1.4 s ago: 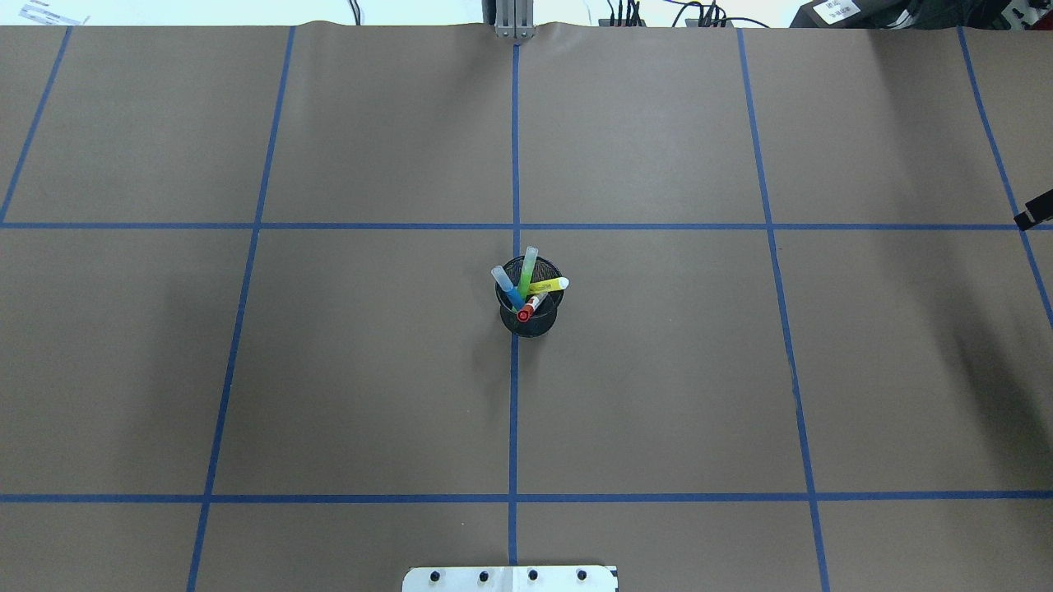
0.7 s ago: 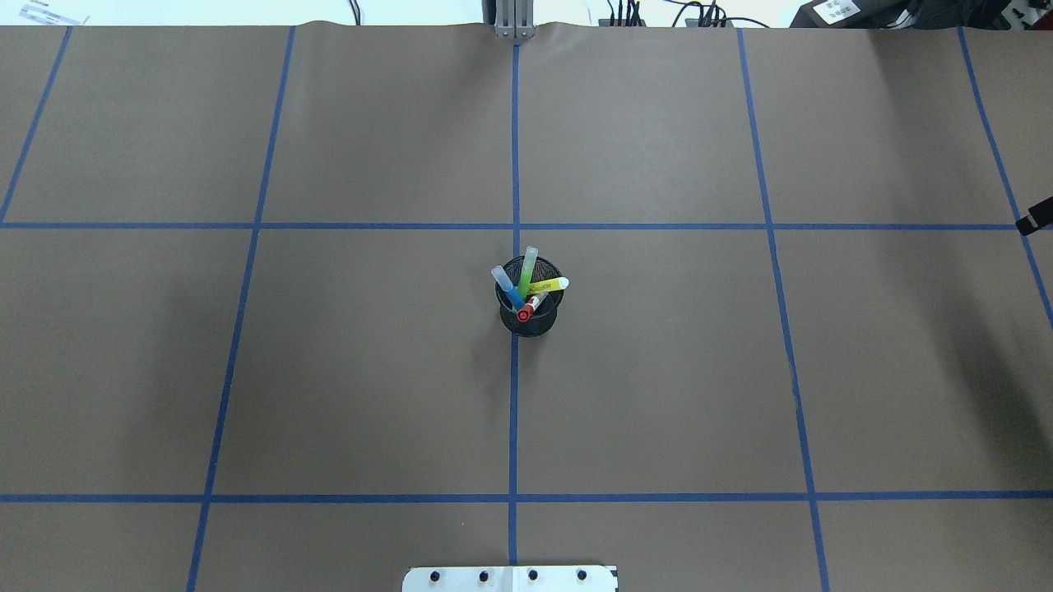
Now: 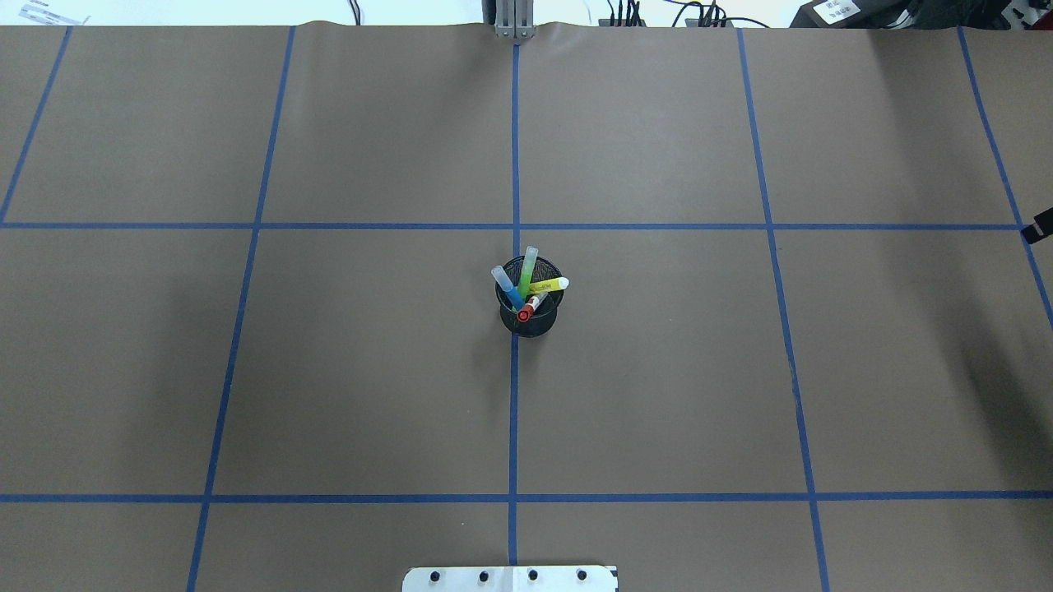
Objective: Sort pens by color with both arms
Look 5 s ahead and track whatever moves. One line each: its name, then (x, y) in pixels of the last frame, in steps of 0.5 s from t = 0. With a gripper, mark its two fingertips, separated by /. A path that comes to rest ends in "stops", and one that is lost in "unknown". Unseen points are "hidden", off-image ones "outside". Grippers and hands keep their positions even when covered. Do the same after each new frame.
robot's left gripper: outside outside outside (4, 117)/(68, 112) (54, 134)/(118, 127) (53, 138)/(117, 131) (39, 153)/(101, 154) (32, 161)/(94, 164) (26, 168)/(86, 173) stops
robot's right gripper: (1029, 237)/outside (1033, 241)/outside (1033, 241)/outside (1026, 239)/outside (997, 239)/outside (946, 237)/(1003, 233) (866, 237)/(923, 236) (783, 239)/(840, 241) (673, 251)/(734, 256) (587, 262)/(652, 270) (514, 259)/(582, 269)

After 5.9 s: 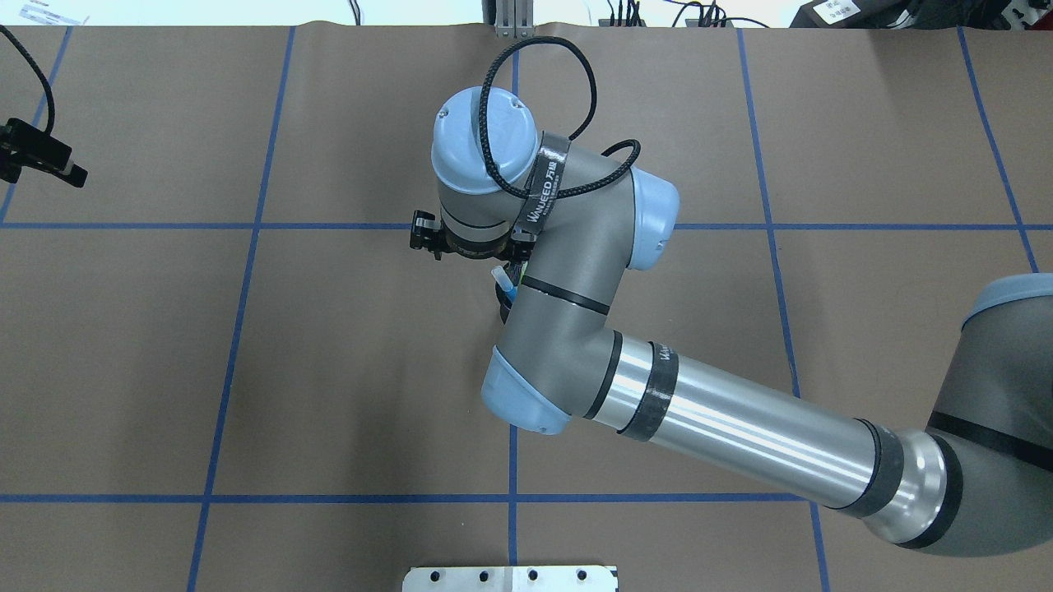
robot's right gripper: (444, 254)/(511, 263) (459, 266)/(525, 269) (460, 283)/(526, 280) (454, 288)/(518, 282) (467, 293)/(524, 283) (471, 291)/(519, 282) (473, 289)/(517, 280) (476, 286)/(516, 277) (480, 284)/(514, 276) (486, 283)/(511, 277) (489, 281)/(510, 277)

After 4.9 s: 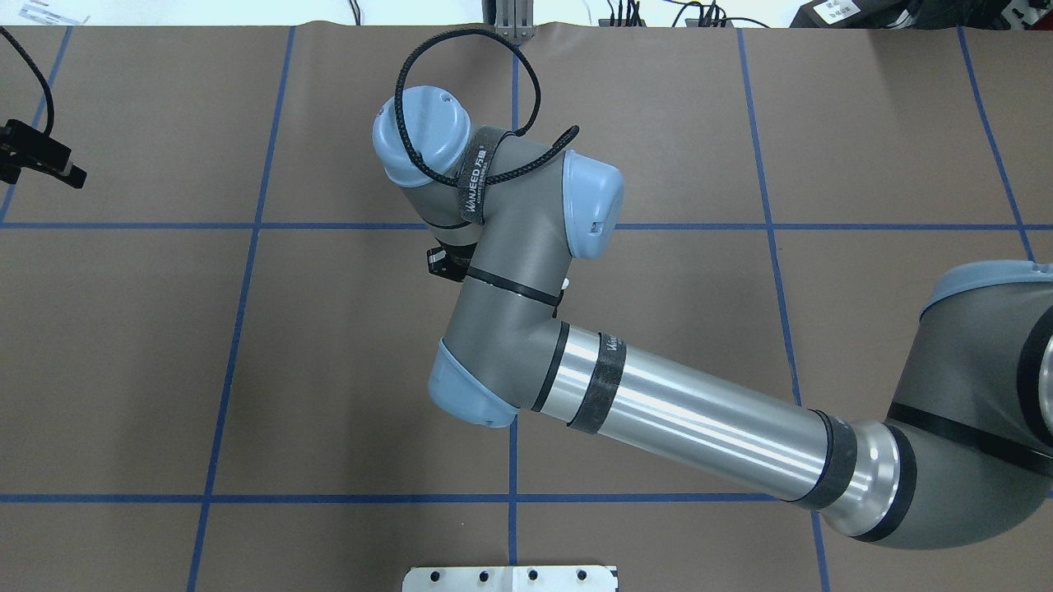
robot's right gripper: (489, 282)/(511, 277) (490, 280)/(509, 276) (494, 277)/(507, 275) (495, 275)/(507, 273) (504, 262)/(517, 260) (509, 240)/(523, 238) (516, 203)/(530, 201) (550, 141)/(565, 140) (605, 124)/(619, 123) (631, 125)/(644, 123) (633, 135)/(645, 134)

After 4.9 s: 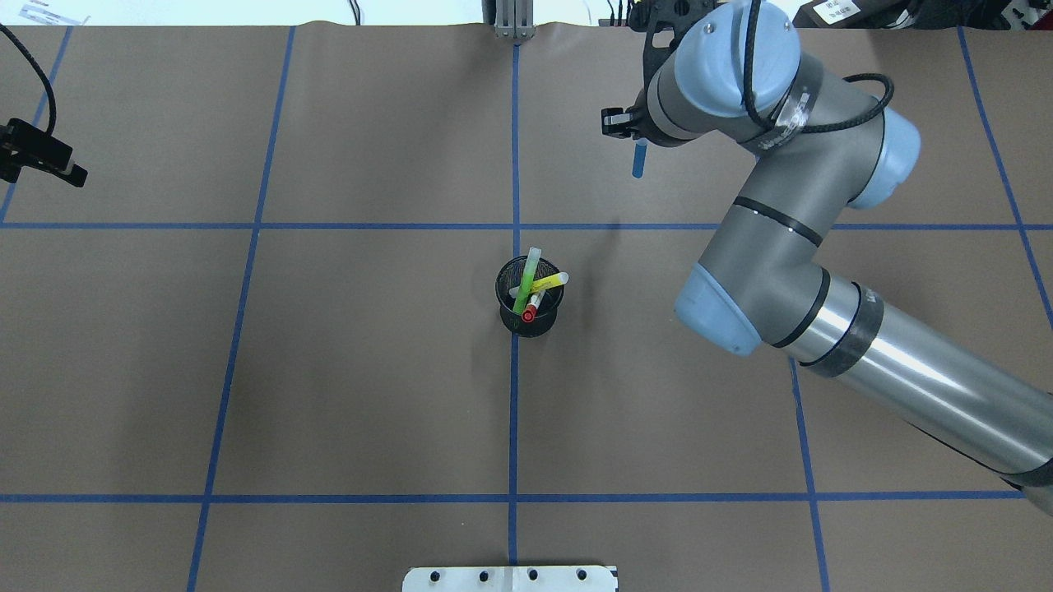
blue pen: (640, 151) (616, 163) (599, 171) (586, 176) (594, 170) (609, 160) (609, 167) (605, 178) (608, 188) (603, 194) (575, 219)
robot's right gripper: (636, 132)/(648, 131) (619, 143)/(631, 144) (604, 169)/(615, 171) (592, 176)/(602, 180) (600, 174)/(610, 177) (613, 161)/(623, 165) (617, 159)/(627, 162) (605, 181)/(615, 184) (608, 196)/(618, 199) (603, 202)/(613, 205) (585, 200)/(618, 208)

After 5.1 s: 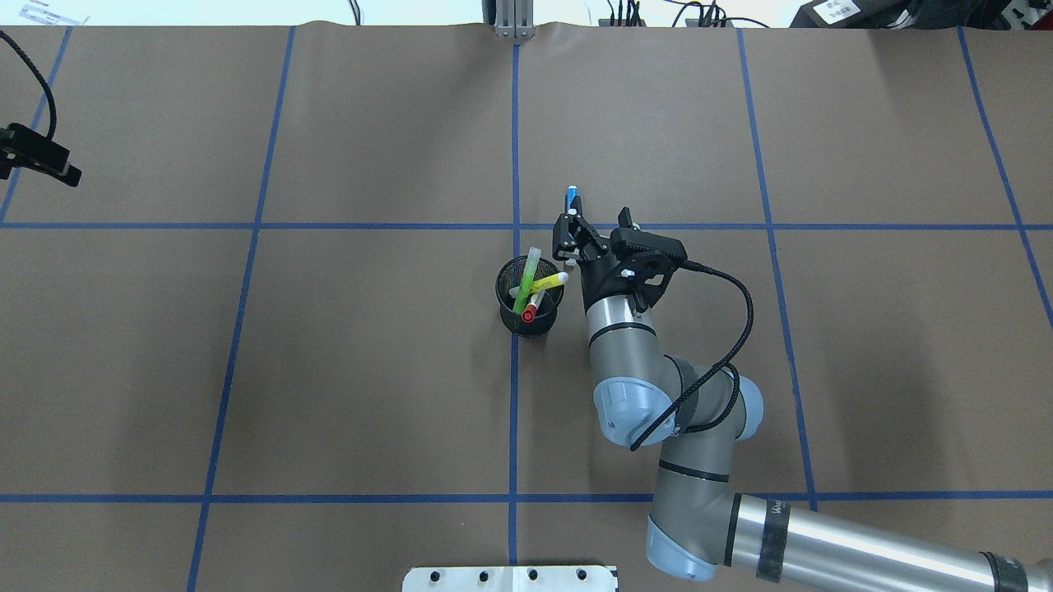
blue pen: (571, 222) (551, 228) stops
robot's left gripper: (10, 171)/(74, 179) (16, 166)/(80, 174) (41, 133)/(105, 140) (76, 86)/(145, 83) (200, 110)/(271, 91) (324, 179)/(393, 154) (412, 220)/(479, 193) (466, 275)/(530, 250) (495, 323)/(551, 302) (508, 329)/(547, 315) (511, 325)/(542, 313)
robot's right gripper: (581, 199)/(619, 208) (555, 175)/(615, 185) (586, 113)/(646, 124) (669, 93)/(736, 98) (759, 144)/(827, 139) (792, 188)/(860, 178) (795, 196)/(862, 186) stops

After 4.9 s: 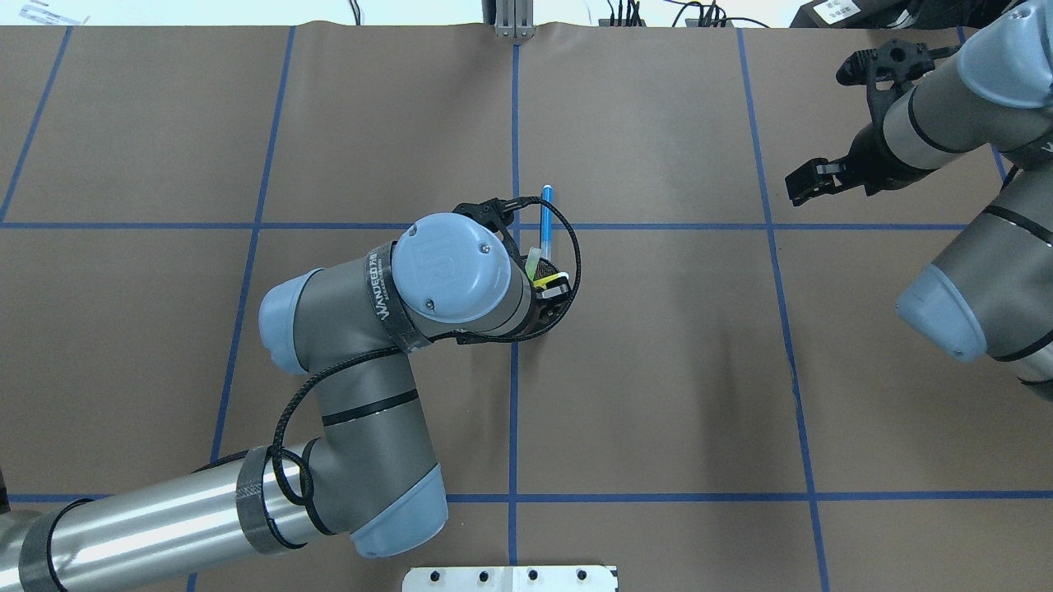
yellow highlighter: (541, 285) (541, 285) (541, 283) (530, 273) (526, 272) (517, 273) (525, 280) (536, 299) stops
robot's left gripper: (511, 326)/(543, 314) (514, 322)/(539, 312) (517, 319)/(535, 312) (520, 318)/(531, 313) (520, 311)/(532, 307) (512, 305)/(524, 300) (514, 302)/(527, 297) (513, 271)/(526, 266) (511, 215)/(524, 210) (507, 182)/(518, 177) (495, 180)/(506, 175)

